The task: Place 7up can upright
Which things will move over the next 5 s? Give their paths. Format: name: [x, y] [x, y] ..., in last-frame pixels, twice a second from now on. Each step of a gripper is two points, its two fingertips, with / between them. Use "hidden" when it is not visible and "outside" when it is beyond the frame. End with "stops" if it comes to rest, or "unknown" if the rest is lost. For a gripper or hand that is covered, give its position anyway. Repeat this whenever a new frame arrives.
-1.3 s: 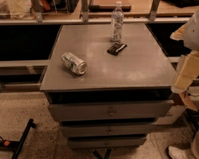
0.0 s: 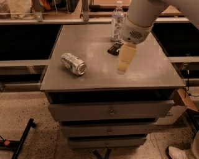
silver and green 7up can: [74, 64] [74, 64] [74, 64] [74, 64] [74, 64] [74, 64] [74, 64] [74, 64] [74, 64] [79, 56] [84, 51]
robot gripper with yellow fingers: [120, 73]/[127, 33] [99, 71]/[108, 32] [88, 68]/[98, 30] [79, 65]/[90, 28] [65, 64]/[79, 31] [59, 67]/[77, 40] [56, 71]/[76, 45] [62, 70]/[74, 53] [64, 70]/[74, 56] [67, 60]/[77, 46] [71, 52]/[80, 40]

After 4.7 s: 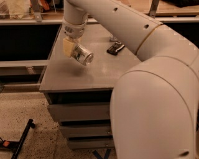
silver and green 7up can: [80, 53] [83, 53] [84, 53] [86, 52] [83, 54] [80, 54] [79, 55] [78, 55] [77, 54] [78, 55] [81, 56]
robot gripper with yellow fingers: [68, 57]/[78, 43] [69, 53]/[78, 41] [71, 52]/[78, 39] [74, 50]/[78, 37] [72, 52]/[76, 39] [69, 52]/[74, 39] [69, 52]/[73, 40] [68, 52]/[72, 40] [68, 52]/[71, 39] [70, 55]/[72, 38] [75, 61]/[78, 36]

